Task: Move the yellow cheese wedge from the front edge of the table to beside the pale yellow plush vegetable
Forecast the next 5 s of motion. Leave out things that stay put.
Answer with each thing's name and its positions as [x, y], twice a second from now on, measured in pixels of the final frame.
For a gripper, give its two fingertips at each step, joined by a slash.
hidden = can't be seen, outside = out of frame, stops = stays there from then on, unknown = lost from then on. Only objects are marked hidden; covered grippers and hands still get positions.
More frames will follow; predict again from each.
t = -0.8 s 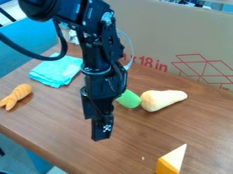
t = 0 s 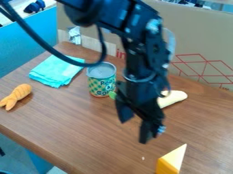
yellow cheese wedge: [171, 161] [171, 161] [171, 161] [171, 161] [171, 162] [175, 156] [190, 122] [191, 109] [184, 110] [178, 111] [178, 111]
black robot gripper: [124, 122]/[144, 143] [146, 133]/[169, 154] [157, 141]/[184, 161] [161, 152]/[190, 171] [164, 160]/[187, 173] [169, 158]/[187, 167] [185, 120]/[202, 131] [186, 106]/[203, 118] [178, 108]/[195, 120] [172, 106]/[193, 116] [164, 94]/[188, 106]

